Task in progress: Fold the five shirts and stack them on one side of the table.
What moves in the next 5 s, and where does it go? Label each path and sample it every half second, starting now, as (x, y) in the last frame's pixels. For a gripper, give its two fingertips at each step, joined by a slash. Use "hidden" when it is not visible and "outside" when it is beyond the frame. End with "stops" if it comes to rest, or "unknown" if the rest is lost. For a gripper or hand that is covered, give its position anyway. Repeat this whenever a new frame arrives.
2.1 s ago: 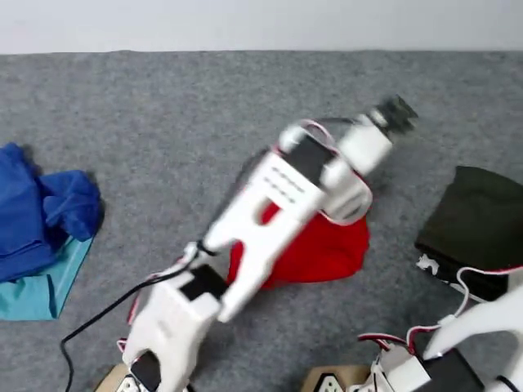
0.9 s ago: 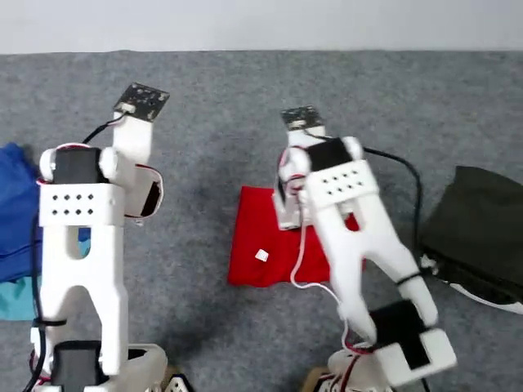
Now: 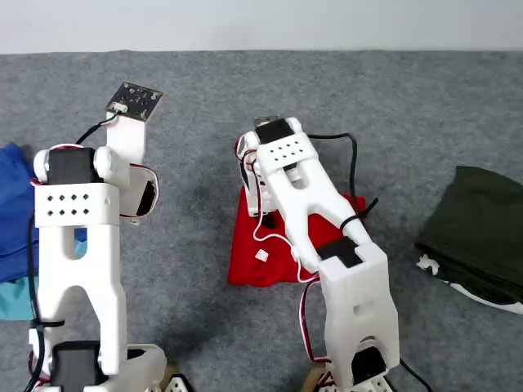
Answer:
right gripper: (270, 225)/(279, 223) (274, 234)/(284, 231) (300, 228)/(312, 226) (324, 254)/(334, 252) (304, 215)/(315, 213) (285, 217)/(296, 215) (272, 218)/(282, 216) (278, 212)/(288, 210) (273, 217)/(283, 214) (275, 224)/(285, 221) (288, 240)/(299, 237)

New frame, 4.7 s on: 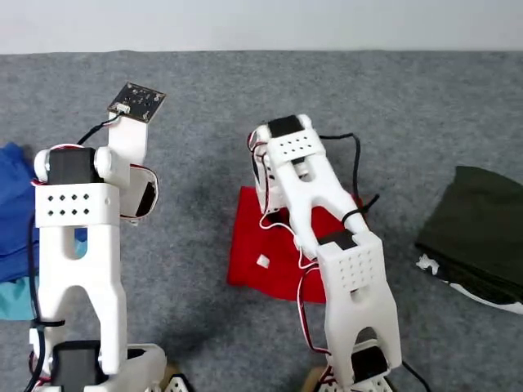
left gripper: (136, 211)/(122, 207) (136, 211)/(122, 207) (135, 211)/(121, 207) (117, 221)/(103, 218) (94, 232)/(80, 231) (72, 243)/(57, 244) stops
right gripper: (276, 226)/(286, 224) (297, 249)/(308, 246) (322, 261)/(333, 259) (331, 248)/(341, 245) (334, 229)/(346, 226) (337, 210)/(351, 207) (337, 206)/(352, 205) (337, 203)/(353, 204) (337, 202)/(353, 203) (337, 202)/(352, 202) (339, 197)/(353, 197)

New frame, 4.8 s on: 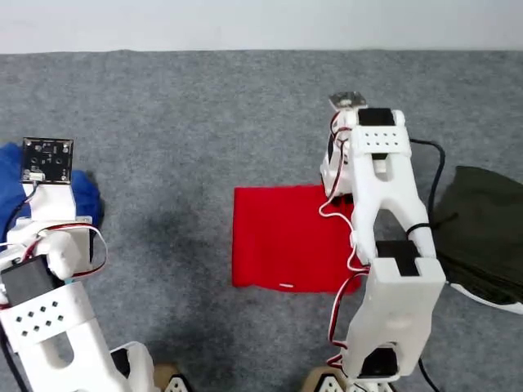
red folded shirt: (297, 237) (298, 233) (299, 230) (298, 232) (299, 231) (296, 207) (295, 200) stops
right gripper: (337, 202)/(351, 202) (342, 190)/(356, 189) (344, 190)/(358, 188) (332, 227)/(359, 220) (329, 229)/(359, 221) (332, 192)/(354, 179) (330, 159)/(350, 147) (323, 149)/(351, 151) (309, 183)/(340, 193) (304, 195)/(336, 208) (303, 198)/(334, 211)

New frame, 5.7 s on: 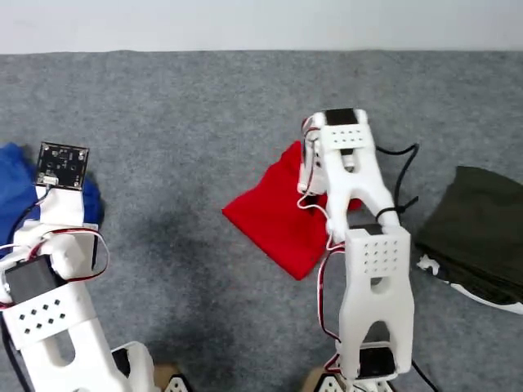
red folded shirt: (297, 208) (357, 206) (417, 205) (470, 208) (484, 217) (488, 217) (492, 216) (495, 216) (493, 216) (485, 219) (485, 219)
right gripper: (317, 194)/(330, 198) (380, 192)/(391, 197) (442, 190)/(453, 196) (494, 195)/(504, 202) (517, 214)/(521, 221) (521, 221)/(521, 229) outside outside (474, 200)/(490, 209) (437, 222)/(452, 230) (451, 229)/(467, 236)

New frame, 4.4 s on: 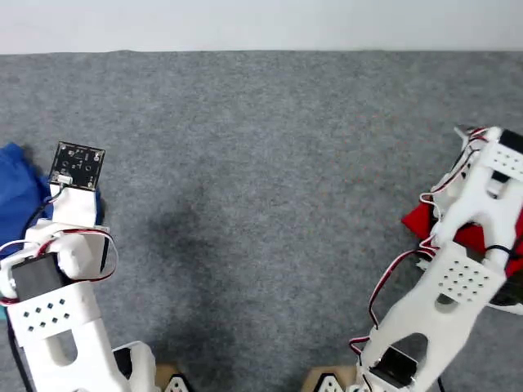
red folded shirt: (485, 219) (485, 219) (485, 219) (486, 218) (491, 219) (496, 220) stops
left gripper: (89, 247)/(74, 245) (89, 247)/(74, 245) (90, 248)/(75, 246) (90, 249)/(76, 247) (91, 250)/(76, 247) (91, 250)/(76, 247) (91, 250)/(76, 247) (90, 249)/(75, 247) (86, 248)/(71, 244) (70, 244)/(51, 237) (54, 240)/(32, 229)
right gripper: (435, 220)/(449, 229) (448, 228)/(464, 235) (469, 241)/(485, 246) (476, 248)/(494, 253) (490, 248)/(507, 254) outside outside outside (478, 246)/(495, 252) (452, 265)/(468, 270) (427, 284)/(442, 289)

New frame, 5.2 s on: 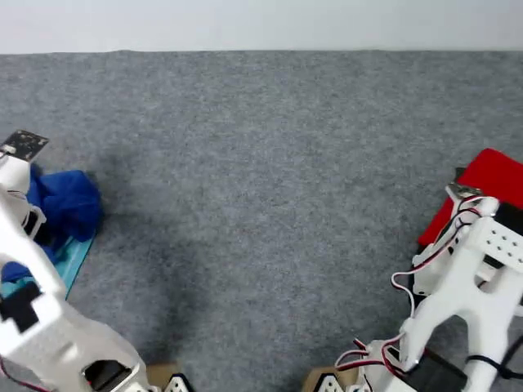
royal blue shirt: (33, 216) (37, 202) (104, 205) (211, 220) (211, 226) stops
left gripper: (47, 238)/(25, 226) (31, 186)/(19, 180) (93, 174)/(84, 170) (207, 188)/(198, 183) (153, 168)/(113, 167) (78, 200)/(34, 204) (76, 219)/(38, 224) (54, 227)/(19, 233) (36, 228)/(4, 235) (29, 231)/(2, 239) (23, 233)/(0, 242)
right gripper: (417, 292)/(431, 296) (417, 292)/(431, 296) (416, 292)/(431, 297) (415, 294)/(431, 297) (372, 265)/(392, 258) (303, 214)/(325, 202) (263, 200)/(280, 189) (239, 225)/(251, 216) (229, 256)/(238, 247) (221, 273)/(231, 265) (214, 291)/(224, 282)

